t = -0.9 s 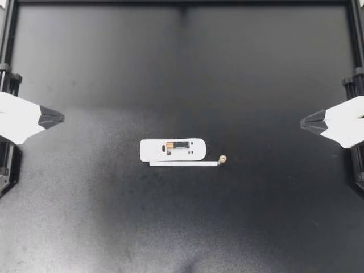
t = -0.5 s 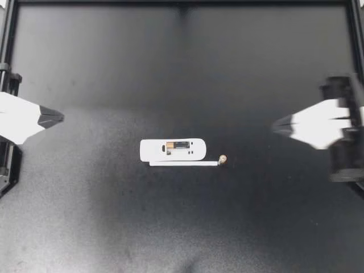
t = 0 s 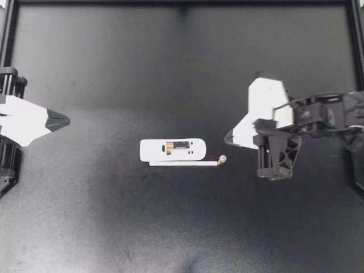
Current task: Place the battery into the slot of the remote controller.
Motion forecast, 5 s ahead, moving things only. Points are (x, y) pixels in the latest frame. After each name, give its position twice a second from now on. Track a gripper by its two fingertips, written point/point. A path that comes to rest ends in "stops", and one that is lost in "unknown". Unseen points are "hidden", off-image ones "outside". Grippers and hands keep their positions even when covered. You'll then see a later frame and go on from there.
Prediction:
black and copper battery: (222, 160) (222, 160) (222, 160) (222, 160) (221, 160) (214, 155) (198, 141) (190, 142) (184, 145) (181, 148) (179, 150)
robot's left gripper: (55, 121)/(55, 121) (57, 122)/(57, 122) (57, 123)/(57, 123) (57, 123)/(57, 123) (57, 123)/(57, 123) (67, 127)/(67, 127) (119, 140)/(119, 140) (135, 144)/(135, 144) (144, 146)/(144, 146) stops
robot's right gripper: (231, 141)/(231, 141) (228, 164)/(230, 134) (223, 169)/(225, 141) (223, 171)/(225, 146) (224, 167)/(224, 154) (221, 167)/(221, 158) (204, 146)/(205, 137) (198, 146)/(199, 137) (193, 148)/(194, 139) (189, 151)/(190, 142) (188, 153)/(189, 144)

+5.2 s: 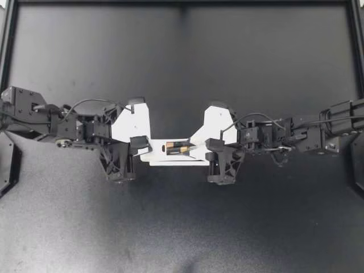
robot's left gripper: (143, 148)/(143, 148) (143, 148)/(143, 148) (142, 149)/(142, 149) (142, 148)/(142, 148) (142, 149)/(142, 149) (142, 149)/(142, 149) (143, 148)/(143, 148) (170, 144)/(170, 144) (175, 151)/(175, 151) (169, 143)/(169, 143) (162, 145)/(162, 145)
robot's right gripper: (188, 154)/(189, 145) (186, 160)/(189, 137) (195, 145)/(204, 141) (199, 150)/(199, 150) (196, 147)/(197, 147) (192, 148)/(193, 148) (193, 150)/(193, 150) (206, 140)/(206, 140) (207, 140)/(207, 140) (209, 133)/(210, 132) (216, 130)/(216, 129)

